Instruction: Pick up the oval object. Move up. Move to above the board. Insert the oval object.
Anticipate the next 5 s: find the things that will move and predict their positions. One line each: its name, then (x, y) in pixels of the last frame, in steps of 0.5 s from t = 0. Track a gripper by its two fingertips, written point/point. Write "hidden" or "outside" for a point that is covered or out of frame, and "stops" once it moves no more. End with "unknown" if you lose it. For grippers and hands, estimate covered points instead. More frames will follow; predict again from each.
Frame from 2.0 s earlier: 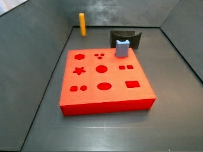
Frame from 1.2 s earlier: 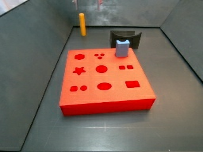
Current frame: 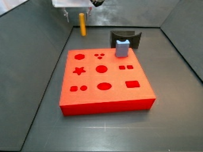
orange oval peg: (82, 24) (82, 24) (81, 24) (81, 24) (81, 23) (81, 16) (83, 8) (85, 1) hidden hidden hidden
gripper: (87, 21)/(70, 22) (88, 21)/(72, 22) (85, 22)/(77, 22) (85, 22)/(77, 22) (85, 20)/(77, 20) (85, 12)/(77, 13) (87, 4)/(79, 4) outside outside outside outside

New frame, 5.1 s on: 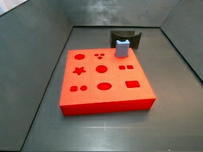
orange oval peg: hidden hidden hidden (96, 0) (96, 1) (96, 11) (96, 32) (100, 51) (106, 66) (106, 67) (103, 68)
gripper: outside outside outside outside outside outside (104, 29)/(92, 25) (110, 60)/(101, 52) (110, 67)/(106, 58) (108, 68)/(106, 58) (106, 70)/(103, 60)

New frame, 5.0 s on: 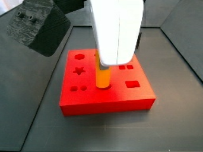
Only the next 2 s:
orange oval peg: (103, 68) (103, 69) (104, 71) (103, 73) (103, 75)
gripper: (106, 70)/(103, 60) (110, 71)/(107, 62) (106, 74)/(104, 64) (105, 73)/(104, 63) (103, 79)/(102, 69)

